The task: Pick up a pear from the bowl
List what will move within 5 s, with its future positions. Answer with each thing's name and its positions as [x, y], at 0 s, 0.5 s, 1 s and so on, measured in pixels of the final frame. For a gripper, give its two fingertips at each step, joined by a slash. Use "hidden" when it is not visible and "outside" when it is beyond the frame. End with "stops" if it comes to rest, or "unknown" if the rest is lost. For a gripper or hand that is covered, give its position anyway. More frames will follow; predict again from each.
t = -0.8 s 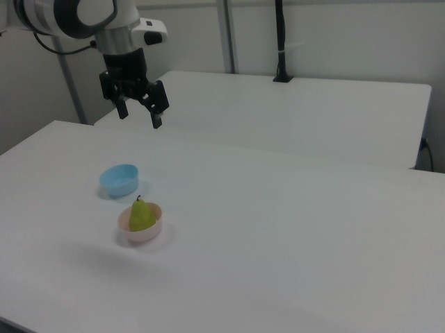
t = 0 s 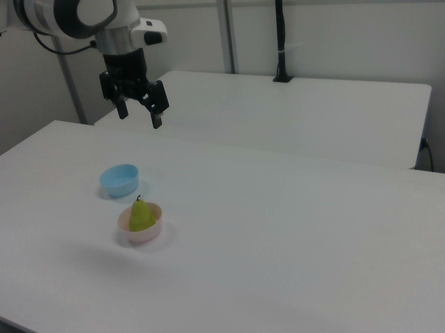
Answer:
green pear: [142, 217] [142, 217] [142, 217] [142, 217] [142, 217] [138, 184] [136, 152] [161, 141] [221, 175] [276, 208] [280, 228]
gripper: [157, 126]/[127, 118] [157, 137]/[120, 135] [153, 186]/[120, 185] [156, 209]/[125, 210] [153, 217]/[134, 219] [152, 210]/[133, 211] [145, 151]/[124, 151] [172, 139]/[150, 139] [230, 159]/[207, 159] [292, 213]/[268, 211] [299, 247]/[276, 243]

